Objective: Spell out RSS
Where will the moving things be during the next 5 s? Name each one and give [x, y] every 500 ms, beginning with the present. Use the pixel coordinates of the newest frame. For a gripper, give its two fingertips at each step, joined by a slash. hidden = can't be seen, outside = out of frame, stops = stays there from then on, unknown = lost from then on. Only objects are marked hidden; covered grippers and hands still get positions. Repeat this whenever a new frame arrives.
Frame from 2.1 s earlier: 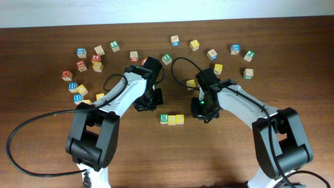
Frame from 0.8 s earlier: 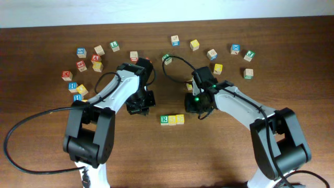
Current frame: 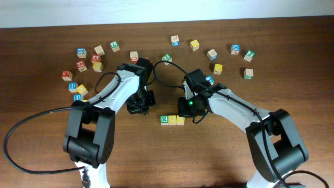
robot's left gripper: [146, 113]/[146, 113] [146, 113]/[146, 113] [145, 114]/[145, 114] [145, 114]/[145, 114] [135, 112]/[135, 112] [134, 118]/[134, 118] [153, 123]/[153, 123] [156, 123]/[156, 123] [156, 123]/[156, 123] [139, 116]/[139, 116] [93, 117]/[122, 109]
robot's right gripper: [180, 113]/[180, 113] [191, 118]/[191, 118] [187, 124]/[187, 124] [190, 125]/[191, 125] [182, 128]/[182, 128] [191, 127]/[191, 127] [185, 119]/[185, 119] [183, 118]/[183, 118] [183, 118]/[183, 118] [196, 112]/[200, 113] [223, 131]/[251, 134]

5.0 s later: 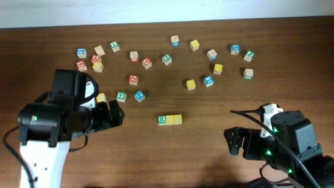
robot's left gripper: [92, 122]/[121, 113] [91, 125]/[121, 116] [91, 125]/[121, 116] [91, 125]/[121, 116] [91, 125]/[121, 116] [91, 125]/[121, 116] [91, 125]/[121, 116] [104, 100]/[132, 106] [104, 115]/[131, 127] [97, 114]/[126, 123] [86, 118]/[115, 118]
robot's right gripper: [225, 132]/[253, 135] [226, 135]/[254, 138] [230, 120]/[258, 117] [232, 110]/[258, 107] [235, 113]/[262, 111] stops

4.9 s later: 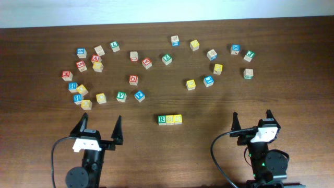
robot's left gripper: [88, 114]/[117, 117] [83, 120]/[112, 119] stops

